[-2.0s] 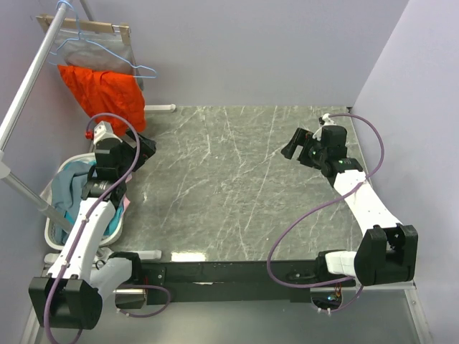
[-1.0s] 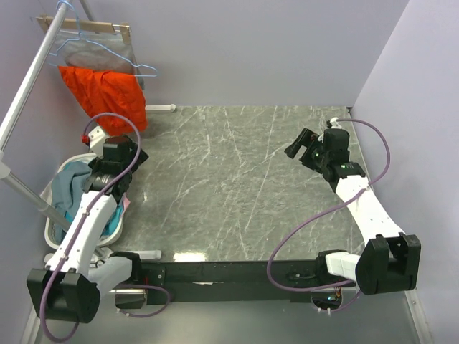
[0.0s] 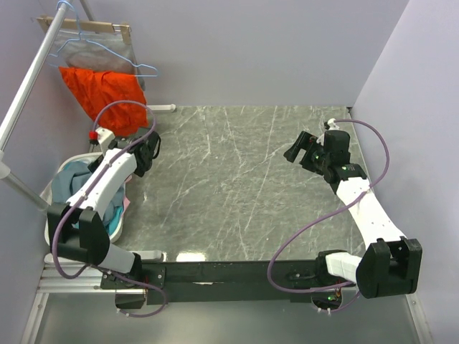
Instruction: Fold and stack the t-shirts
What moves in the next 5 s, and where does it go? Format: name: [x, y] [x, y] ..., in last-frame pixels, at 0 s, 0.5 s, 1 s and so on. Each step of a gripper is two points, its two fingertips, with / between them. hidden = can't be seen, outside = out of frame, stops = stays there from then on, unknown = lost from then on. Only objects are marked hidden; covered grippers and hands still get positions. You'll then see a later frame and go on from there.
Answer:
grey-blue t-shirt: [83, 191] [83, 191] [87, 187] [113, 189] [156, 197] [219, 206] [219, 206] [219, 206] [224, 207] [251, 210] [277, 212]
robot's left gripper: [100, 185]/[117, 166] [99, 201]/[102, 195] [108, 171]/[108, 171] [213, 132]/[213, 132] [277, 168]/[277, 168] [300, 155]/[315, 166] [203, 170]/[228, 171] [195, 223]/[219, 224] [208, 225]/[211, 225] [216, 194]/[217, 194] [197, 164]/[212, 164]
robot's right gripper: [286, 154]/[305, 162] [283, 155]/[301, 164] [283, 155]/[301, 164] [285, 155]/[304, 163] [307, 149]/[328, 160] [316, 153]/[337, 166] [291, 171]/[311, 180] [277, 209]/[296, 219] [283, 208]/[293, 213] [304, 173]/[304, 173] [331, 157]/[331, 157]

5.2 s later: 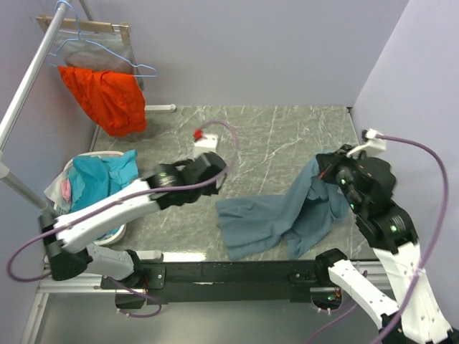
grey-blue t-shirt: [290, 214] [290, 213] [290, 212] [290, 212] [280, 206] [264, 191] [264, 187] [255, 187] [257, 175] stops
robot's left gripper: [211, 181]/[211, 181] [223, 231]/[236, 238] [234, 246]/[245, 256] [241, 258]/[241, 258] [231, 218]/[231, 218] [178, 158]/[178, 158] [138, 142]/[138, 142] [164, 140]/[164, 140] [158, 124]/[179, 120] [162, 141]/[185, 136] [165, 197]/[188, 189]
robot's right gripper: [319, 154]/[319, 154] [313, 149]/[313, 149] [314, 147]/[314, 147] [316, 151]/[316, 151] [322, 151]/[322, 151] [340, 149]/[340, 149] [364, 133]/[364, 133] [309, 143]/[309, 143] [300, 117]/[314, 123] [308, 141]/[324, 149] [288, 188]/[306, 195]

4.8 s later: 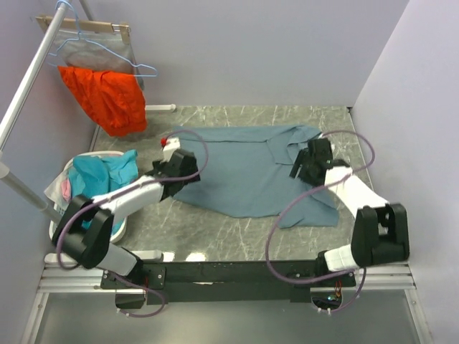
grey-blue t-shirt: [257, 173] [257, 173] [255, 174] [244, 180] [239, 184] [233, 188] stops
robot's left gripper: [169, 179]/[192, 173] [166, 202]/[188, 195] [183, 195]/[183, 195] [165, 194]/[165, 194] [153, 199]/[177, 188] [160, 167]/[181, 157] [164, 163]/[184, 153] [165, 164]/[184, 154] [165, 165]/[184, 155] [158, 164]/[178, 155] [158, 163]/[178, 154]
robot's right gripper: [294, 176]/[311, 183] [289, 196]/[307, 203] [290, 202]/[300, 205] [271, 214]/[282, 217] [278, 183]/[295, 188] [280, 156]/[291, 160] [269, 143]/[279, 148] [270, 151]/[279, 155] [274, 152]/[274, 152] [293, 147]/[294, 147] [303, 163]/[316, 168]

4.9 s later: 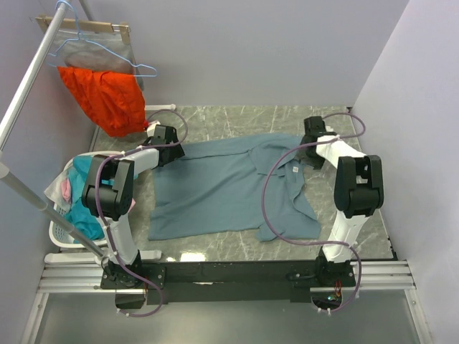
grey-blue t-shirt: [233, 188] [233, 188] [233, 188] [234, 188] [235, 188] [235, 188] [235, 188] [235, 188] [241, 190] [250, 191] [251, 191]
robot's right gripper: [302, 163]/[314, 168] [304, 166]/[314, 171] [300, 162]/[310, 166] [312, 163]/[323, 166] [328, 162]/[338, 164] [298, 157]/[310, 163] [294, 159]/[306, 165] [300, 159]/[319, 167] [313, 162]/[333, 167] [326, 160]/[347, 165] [299, 164]/[316, 172]

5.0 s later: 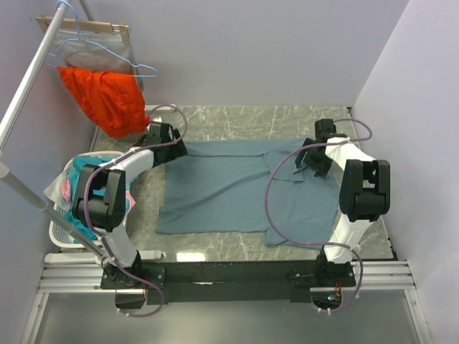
robot's right gripper: [298, 167]/[314, 174] [292, 166]/[304, 170] [300, 171]/[300, 171] [312, 167]/[312, 167] [309, 172]/[328, 178] [276, 167]/[289, 168] [268, 175]/[279, 175] [275, 174]/[275, 174] [274, 171]/[274, 171] [272, 184]/[278, 183] [270, 179]/[276, 179]

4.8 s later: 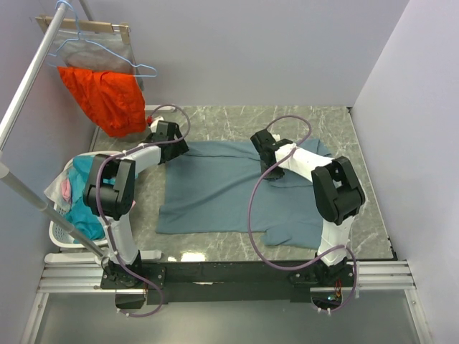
robot's left gripper: [166, 158]/[184, 149] [164, 143]/[183, 132] [169, 146]/[179, 141] [172, 144]/[172, 144] [174, 149]/[175, 149] [173, 159]/[175, 158] [162, 161]/[164, 160] [163, 164]/[178, 158] [171, 147]/[186, 140] [188, 161]/[202, 156] [190, 158]/[203, 153]
robot's right gripper: [270, 178]/[276, 178] [270, 180]/[276, 179] [271, 179]/[277, 179] [275, 179]/[275, 179] [281, 173]/[281, 173] [285, 181]/[285, 181] [287, 186]/[287, 186] [283, 185]/[297, 185] [290, 160]/[304, 163] [287, 173]/[300, 175] [284, 187]/[285, 187]

